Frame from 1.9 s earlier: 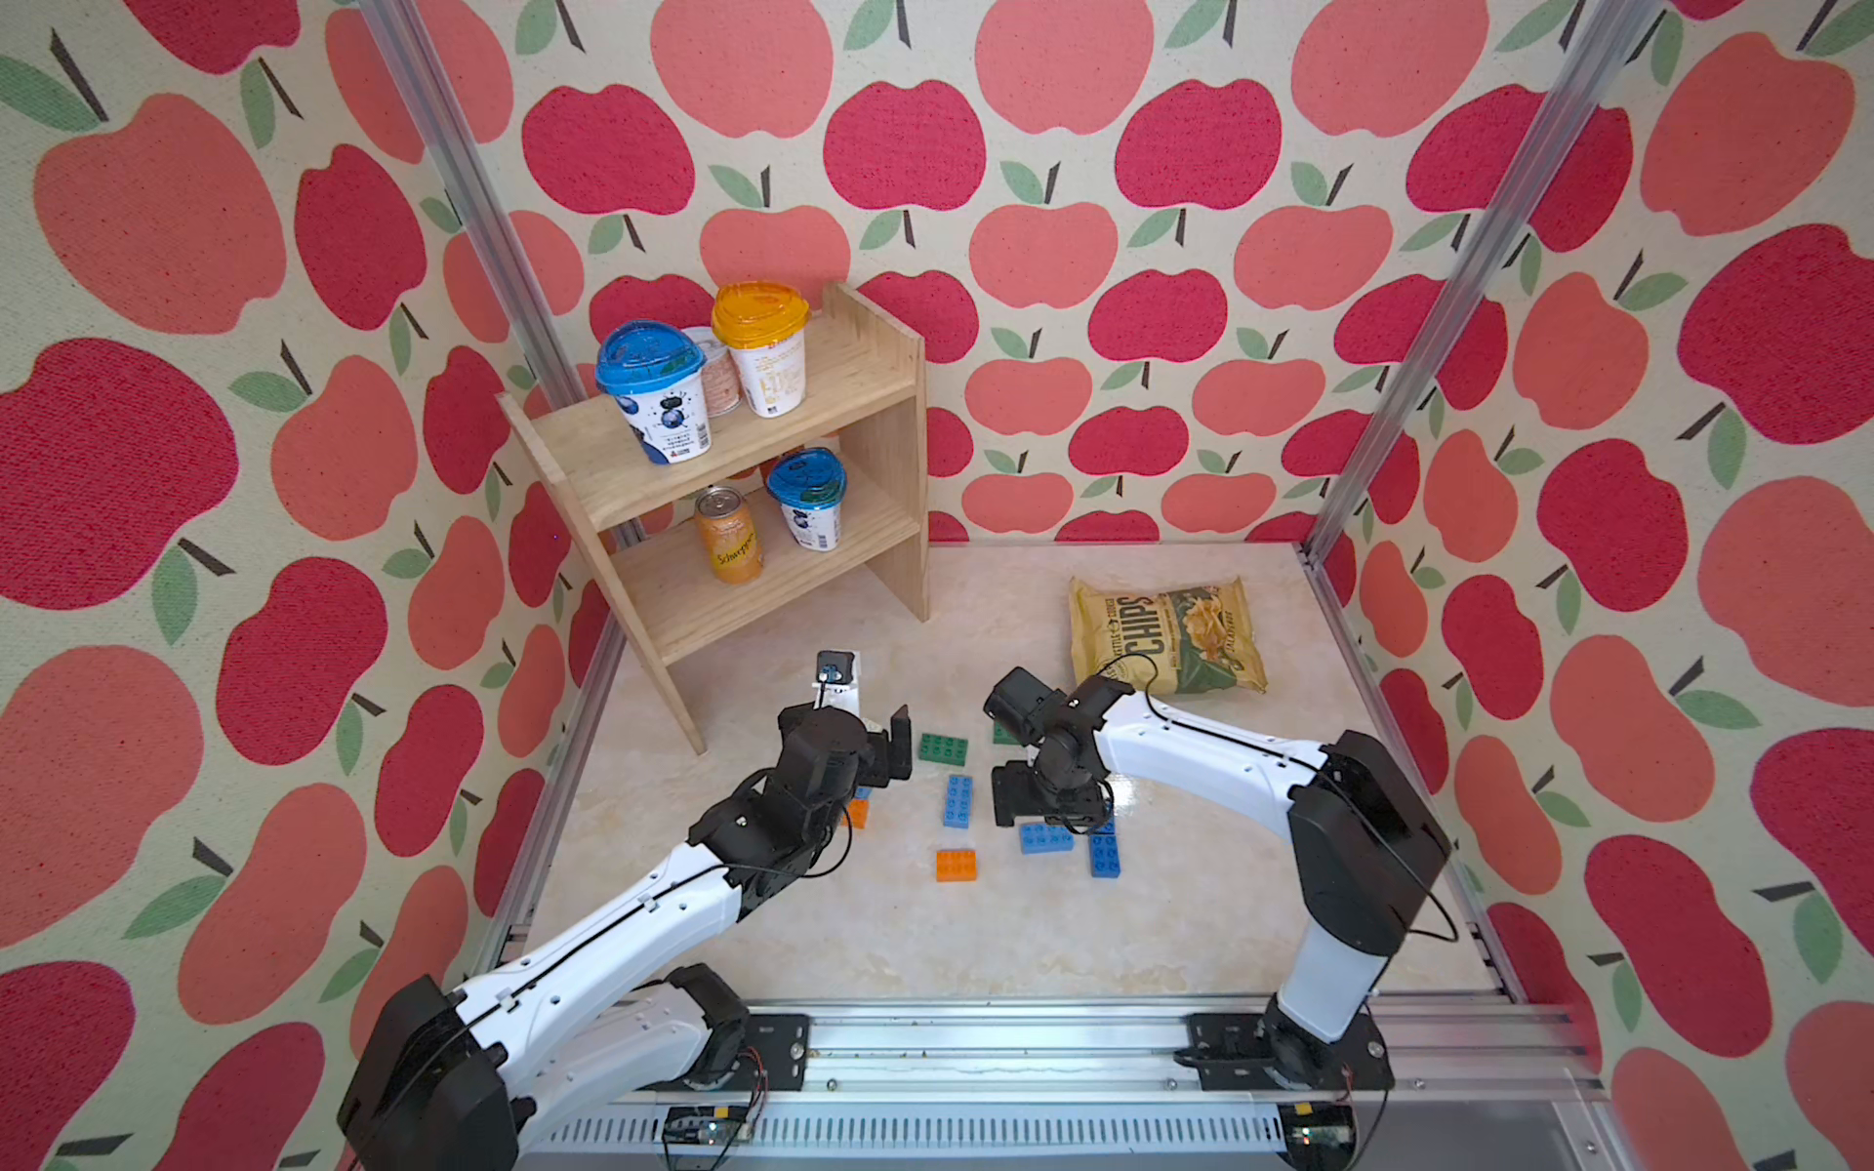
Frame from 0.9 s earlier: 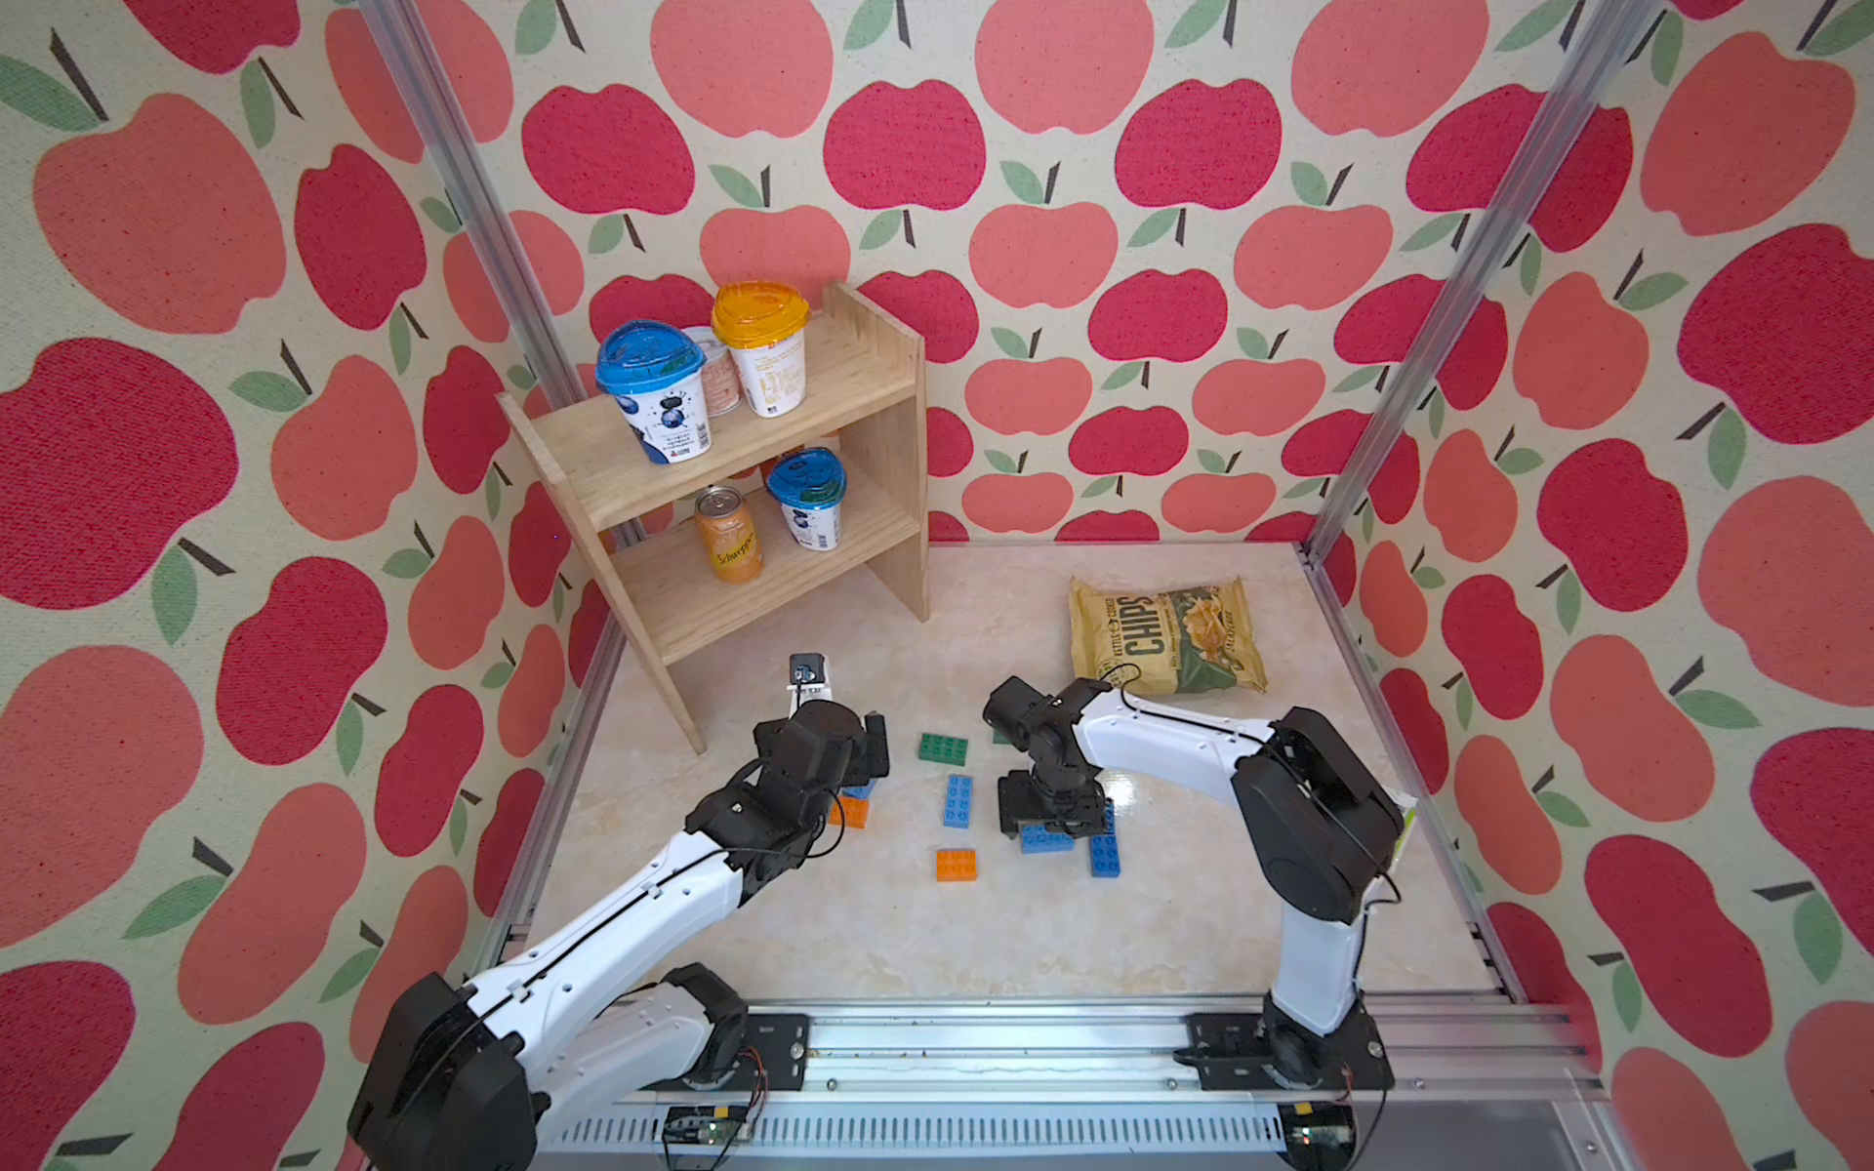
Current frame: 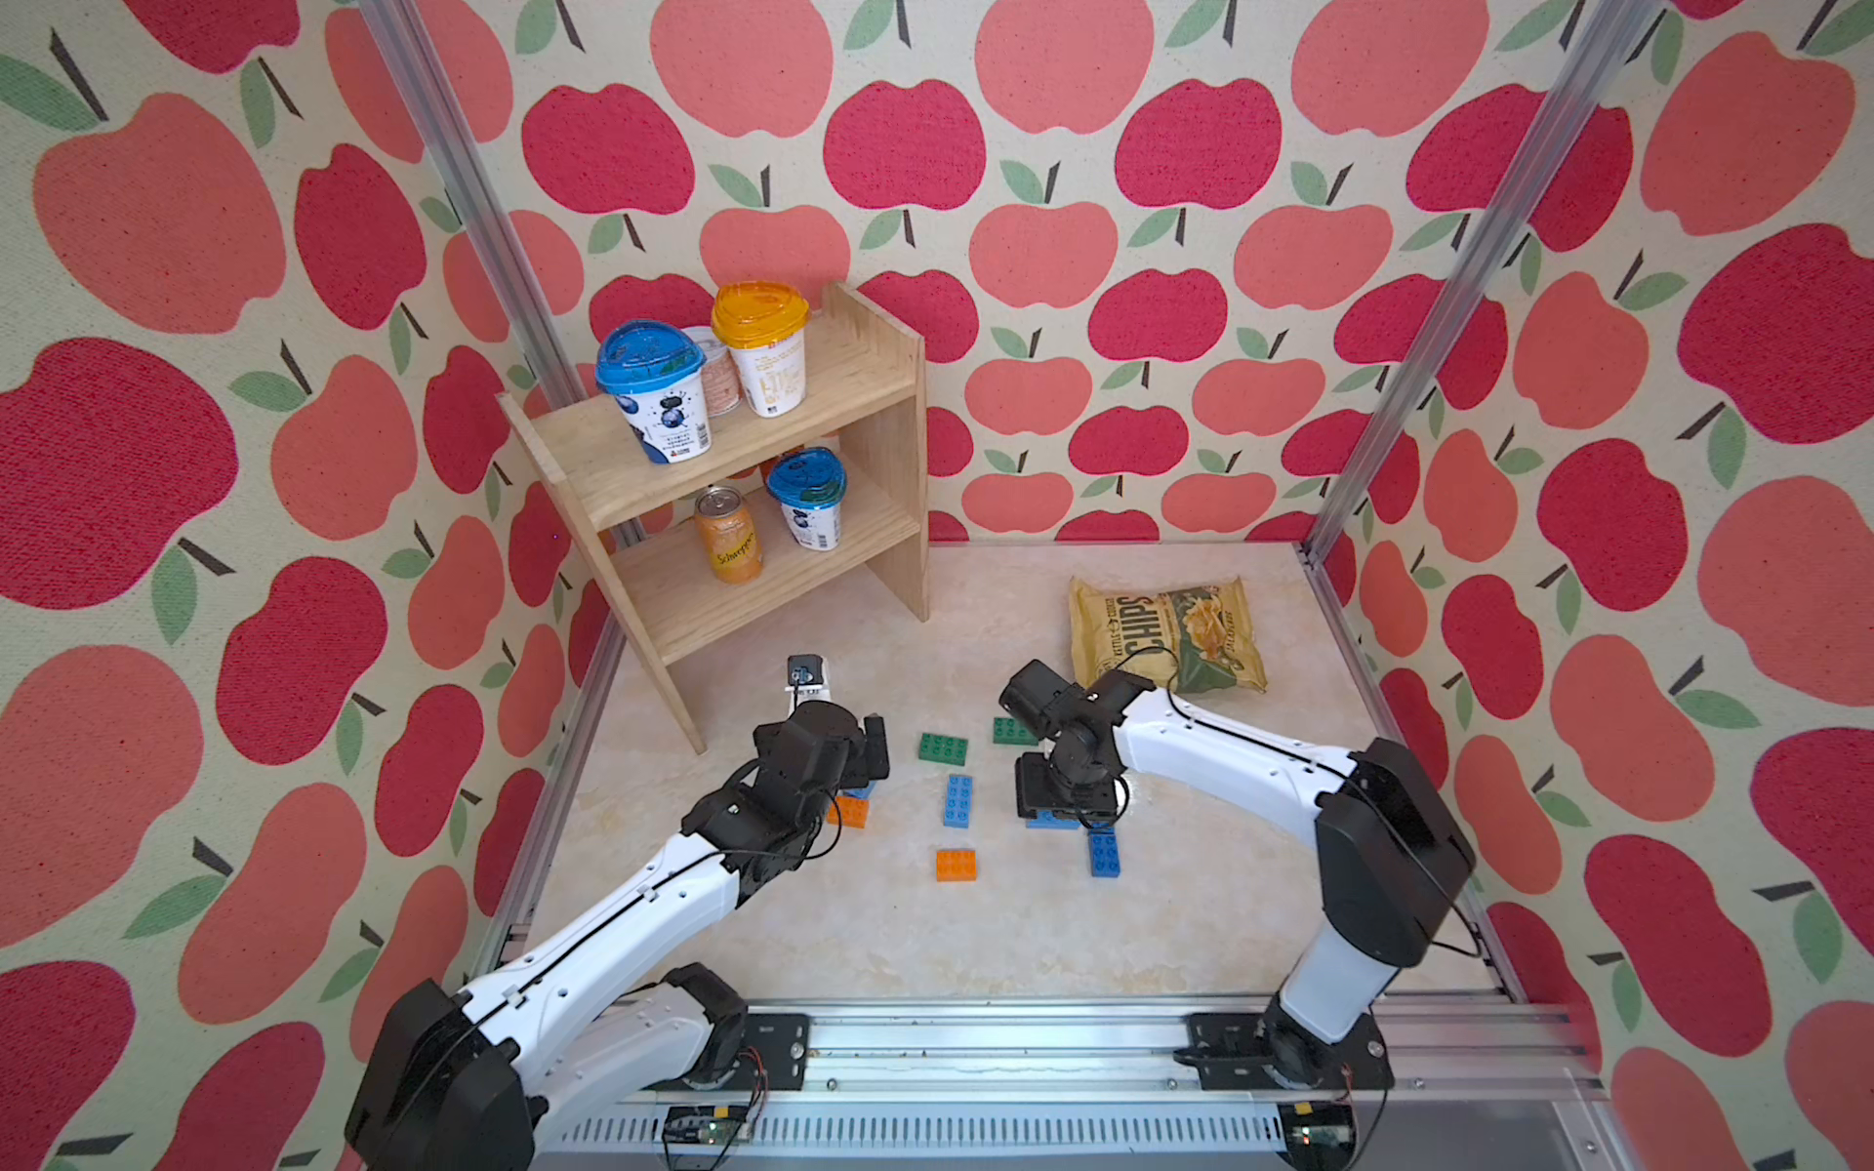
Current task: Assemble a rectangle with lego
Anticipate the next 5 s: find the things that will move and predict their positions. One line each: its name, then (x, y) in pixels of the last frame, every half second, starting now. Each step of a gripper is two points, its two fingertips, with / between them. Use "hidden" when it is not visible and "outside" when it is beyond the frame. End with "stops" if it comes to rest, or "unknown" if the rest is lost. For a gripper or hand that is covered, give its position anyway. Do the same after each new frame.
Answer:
light blue lego brick: (1051, 817) (1110, 822) stops
robot's left gripper: (799, 724)/(875, 720) (823, 719)/(898, 718) stops
robot's right gripper: (1026, 812)/(1076, 814) (1094, 823)/(1145, 832) (1079, 820)/(1128, 828) stops

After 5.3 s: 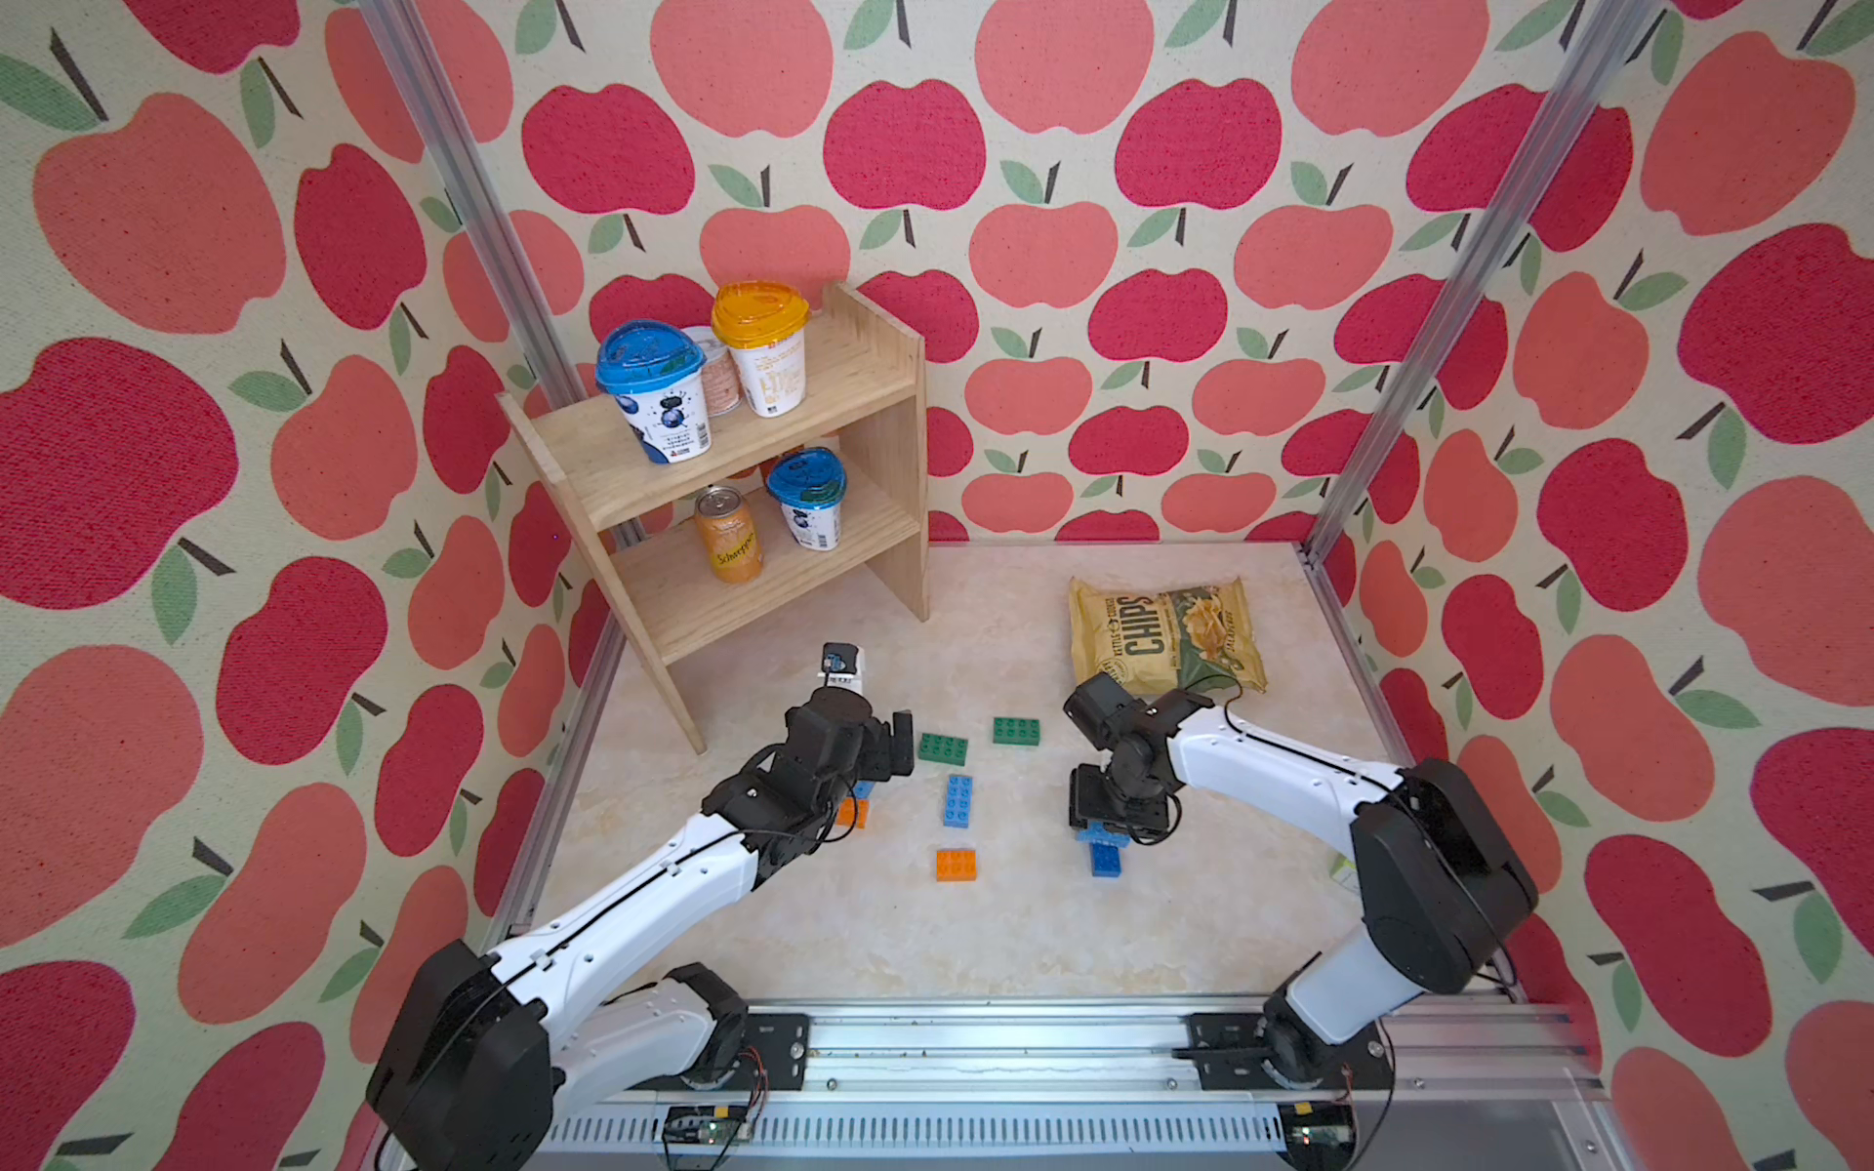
light blue lego brick: (1104, 831) (1162, 821) (1177, 831) stops
robot's right gripper: (1075, 824)/(1124, 832) (1130, 792)/(1179, 808) (1156, 823)/(1205, 838) (1159, 818)/(1221, 836) (1087, 832)/(1150, 839) (1074, 855)/(1128, 859) (1076, 854)/(1114, 857) (1075, 853)/(1111, 856) (1068, 849)/(1120, 854) (1086, 811)/(1142, 826) (1063, 846)/(1119, 857)

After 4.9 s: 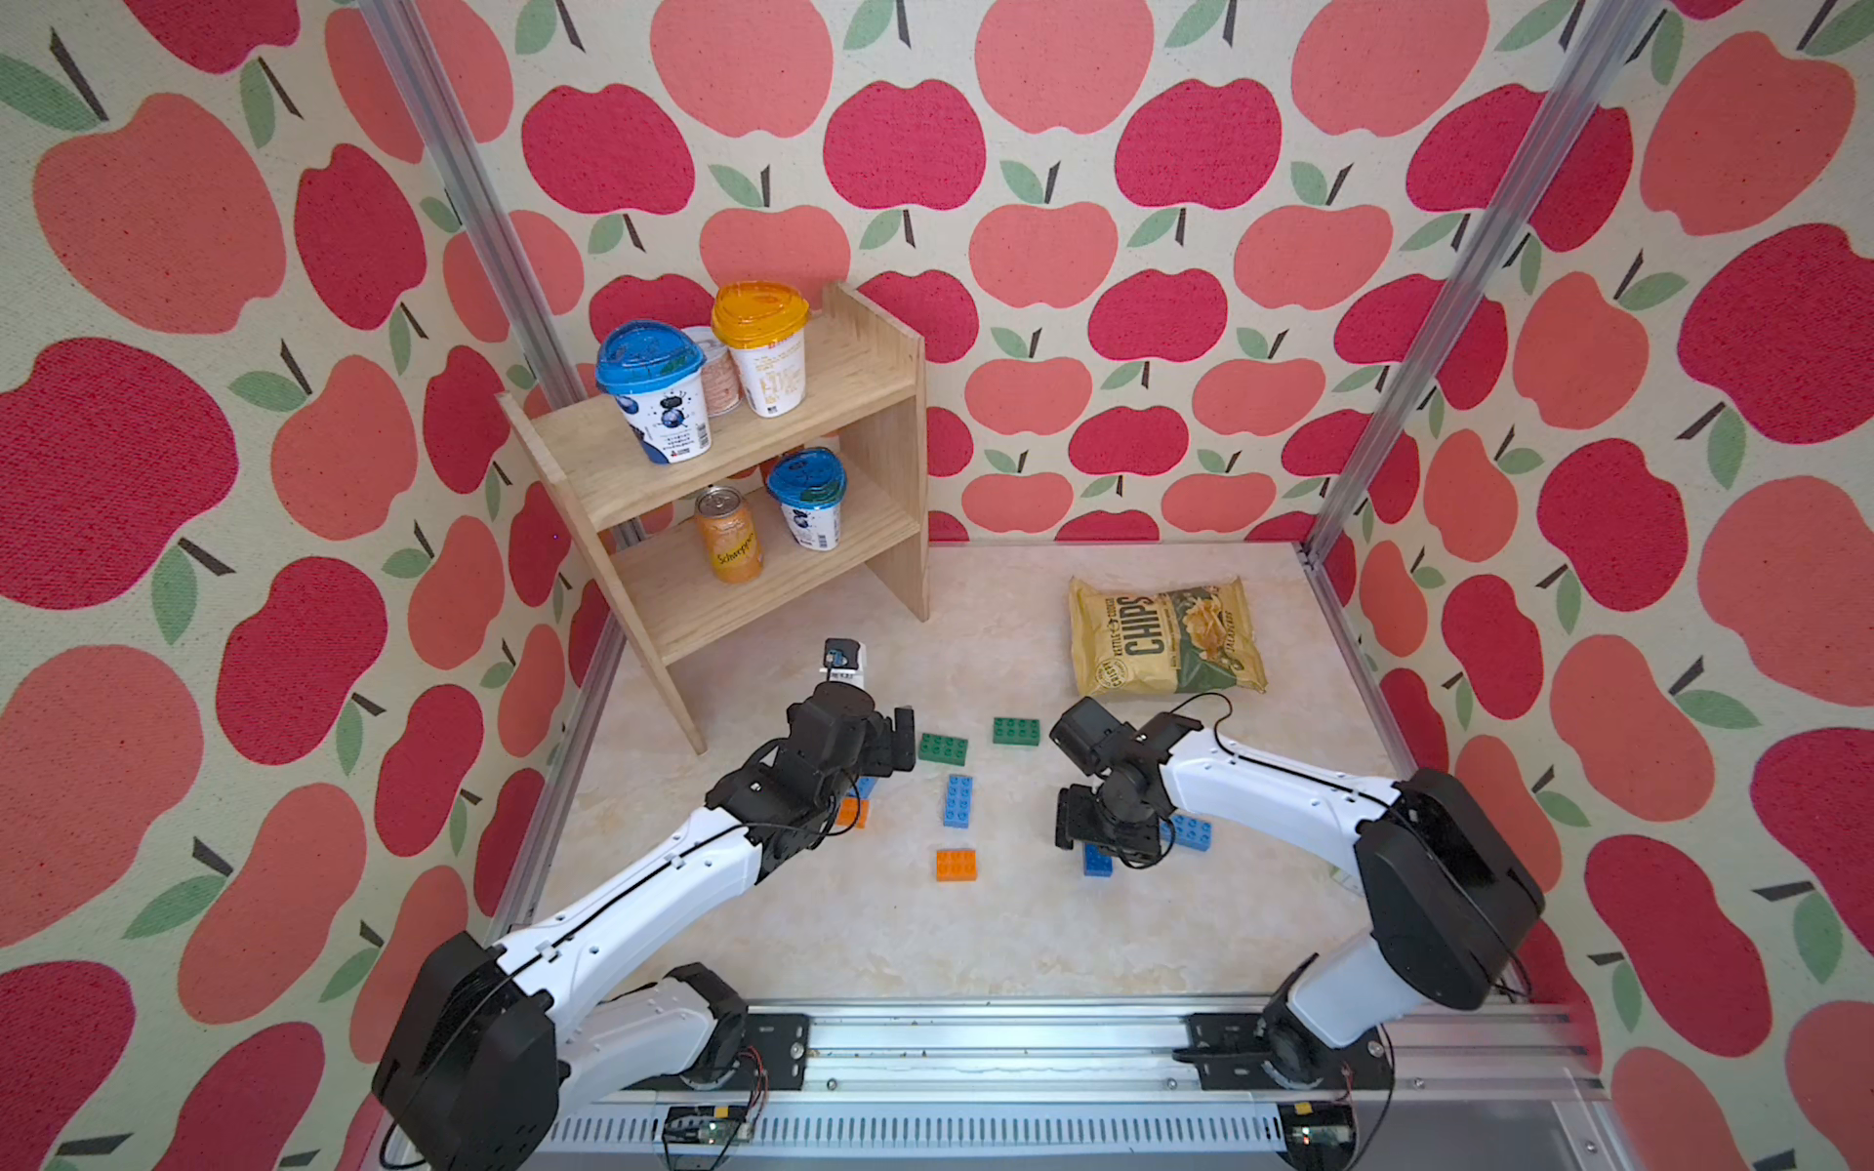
light blue lego brick: (1183, 831) (1183, 831) (1183, 831) (1183, 831) (1183, 831) (1183, 831) (1183, 831) (1184, 831) (1168, 820) (1127, 808) (1102, 820)
robot's right gripper: (1063, 844)/(1119, 855) (1060, 848)/(1114, 858) (1055, 844)/(1107, 854) (1059, 846)/(1115, 855) (1122, 795)/(1185, 823) (1155, 821)/(1227, 854) (1151, 820)/(1217, 841) (1156, 825)/(1212, 842) (1154, 817)/(1203, 828) (1081, 813)/(1130, 813) (1074, 821)/(1123, 820)

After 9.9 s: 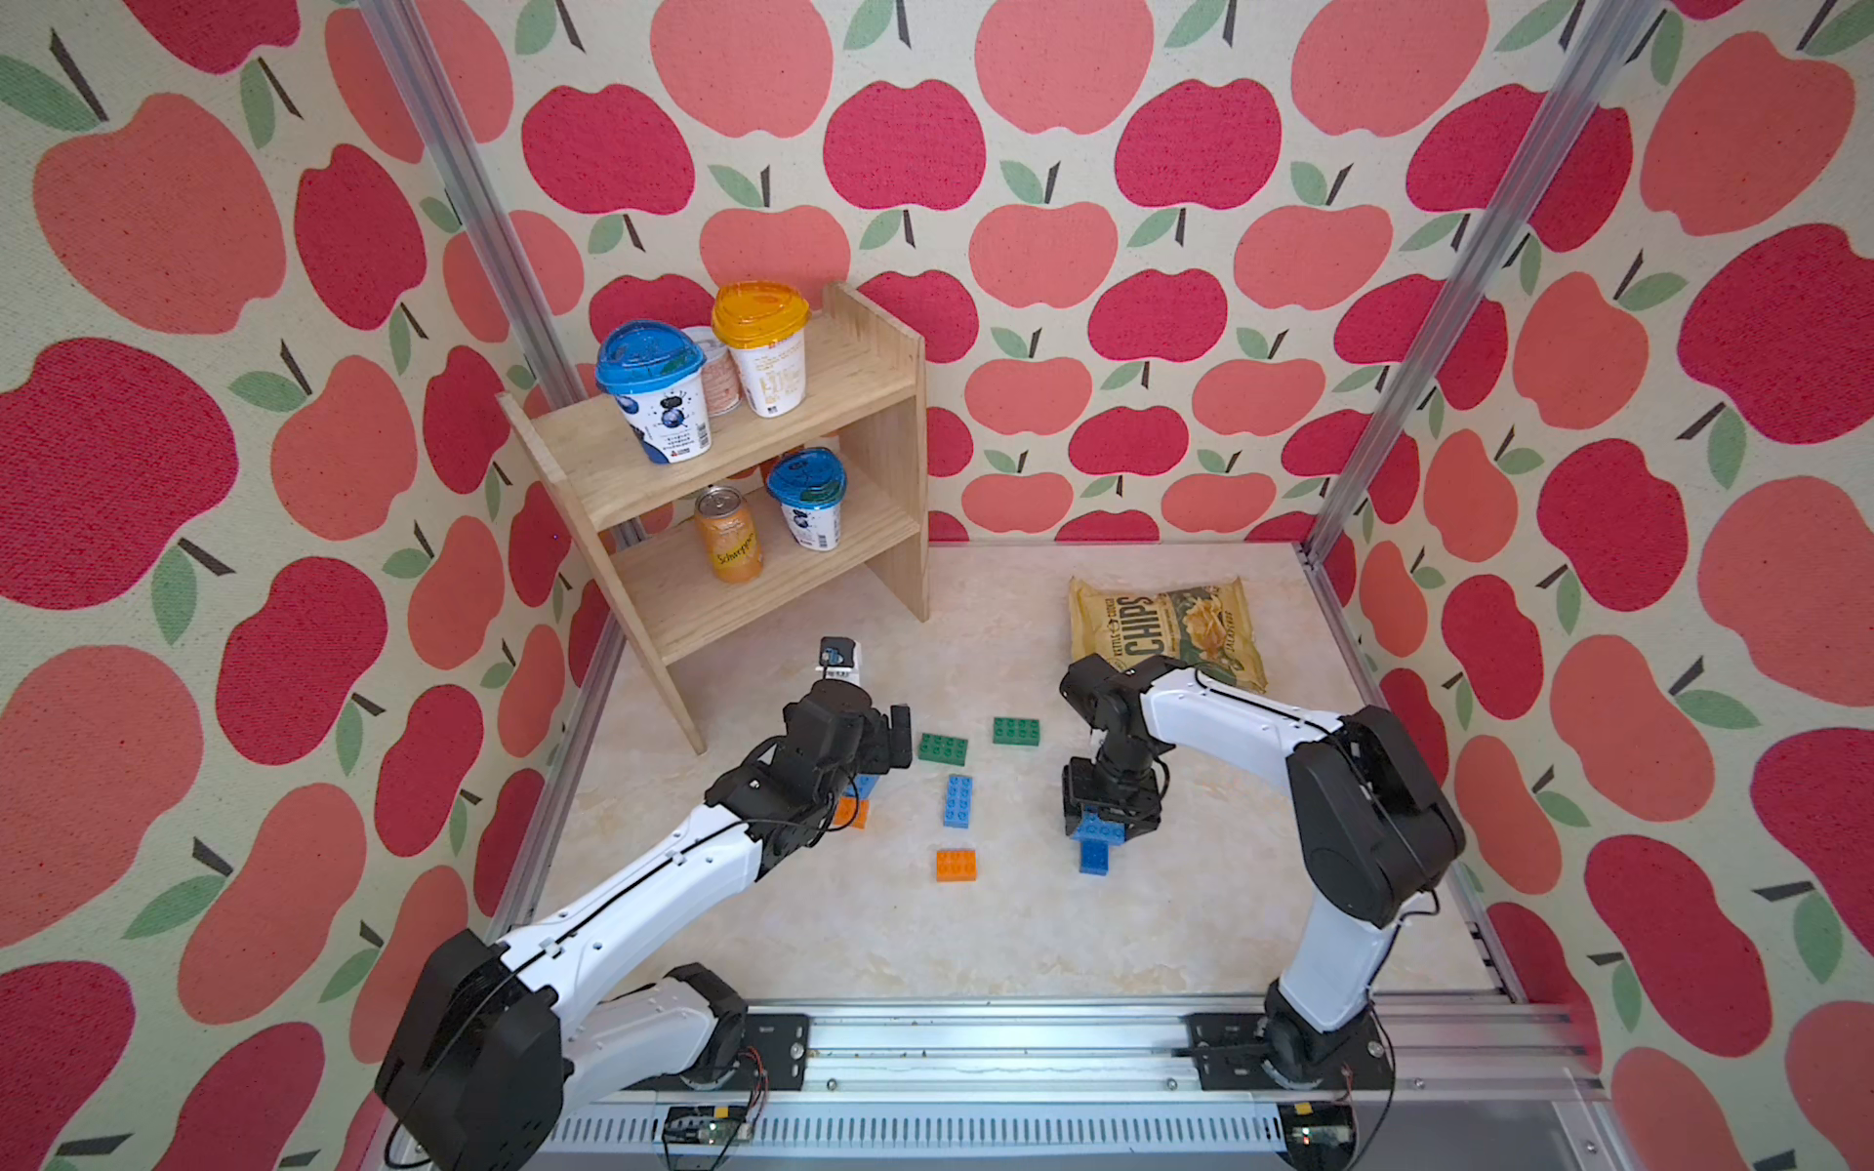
light blue lego brick: (957, 799) (957, 799) (957, 799) (957, 799) (957, 799) hidden (963, 793) (965, 790) (993, 802) (1038, 825) (1083, 848)
robot's left gripper: (831, 706)/(905, 710) (827, 704)/(901, 706) (826, 704)/(900, 706) (820, 700)/(895, 701) (801, 705)/(877, 700) (791, 710)/(868, 702) (788, 711)/(864, 702) (788, 711)/(864, 702) (792, 712)/(868, 704) (819, 707)/(892, 703) (861, 708)/(933, 709)
robot's right gripper: (1071, 837)/(1119, 845) (1071, 837)/(1120, 845) (1069, 833)/(1118, 839) (1055, 807)/(1127, 812) (994, 777)/(1064, 759) (952, 828)/(1004, 783) (950, 806)/(1002, 767) (948, 799)/(992, 773) (961, 801)/(1003, 782) (1042, 817)/(1094, 815) (1082, 851)/(1135, 858)

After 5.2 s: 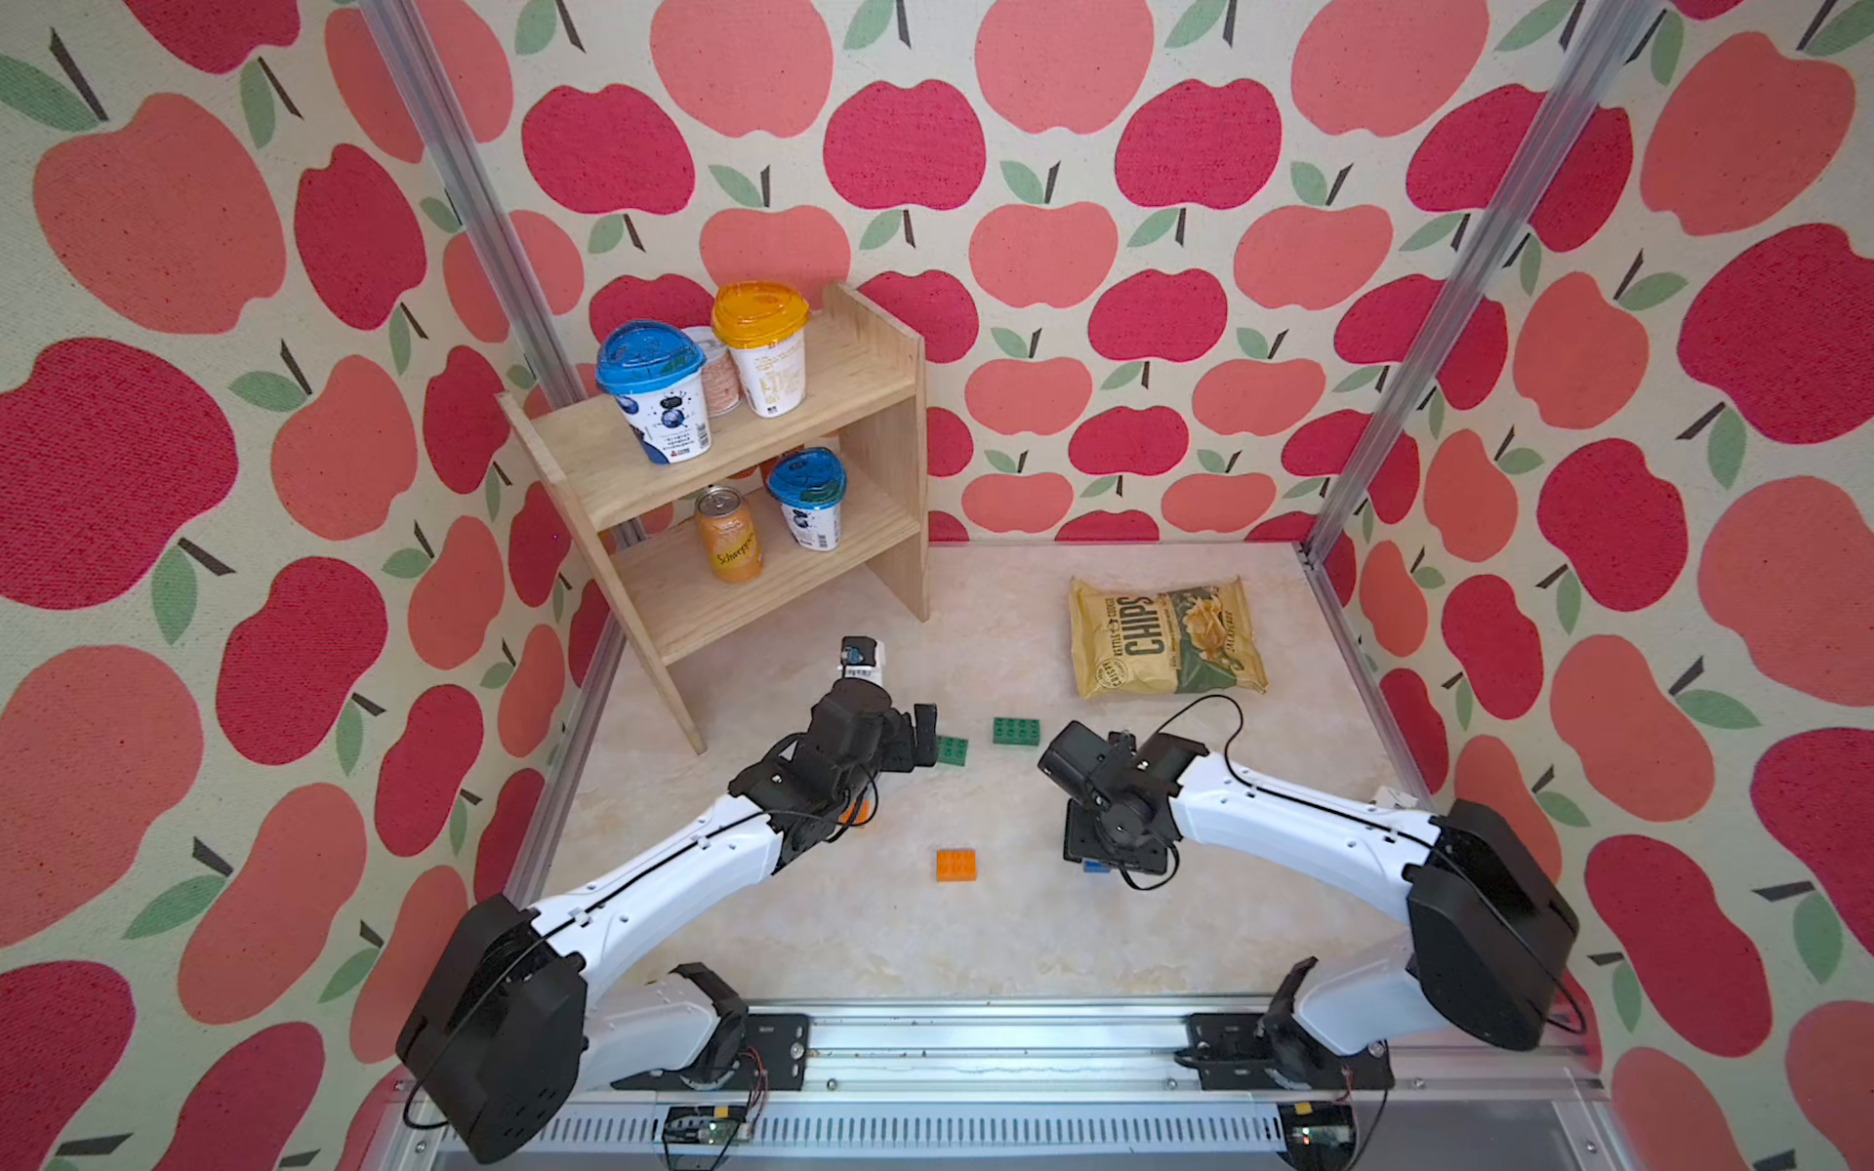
robot's left gripper: (863, 708)/(935, 710) (860, 707)/(932, 708) (858, 706)/(930, 707) (856, 706)/(928, 707) (855, 705)/(927, 706) (849, 704)/(922, 704) (848, 703)/(920, 702) (848, 702)/(920, 702) (842, 701)/(915, 702) (782, 716)/(856, 700) (836, 752)/(892, 739)
robot's right gripper: (1078, 847)/(1129, 856) (1074, 851)/(1125, 857) (1070, 848)/(1121, 855) (1070, 849)/(1120, 857) (1071, 852)/(1121, 862) (1071, 855)/(1121, 863) (1069, 853)/(1119, 858) (1055, 846)/(1112, 845) (1045, 839)/(1117, 839) (1010, 766)/(1087, 768) (1004, 728)/(1080, 732)

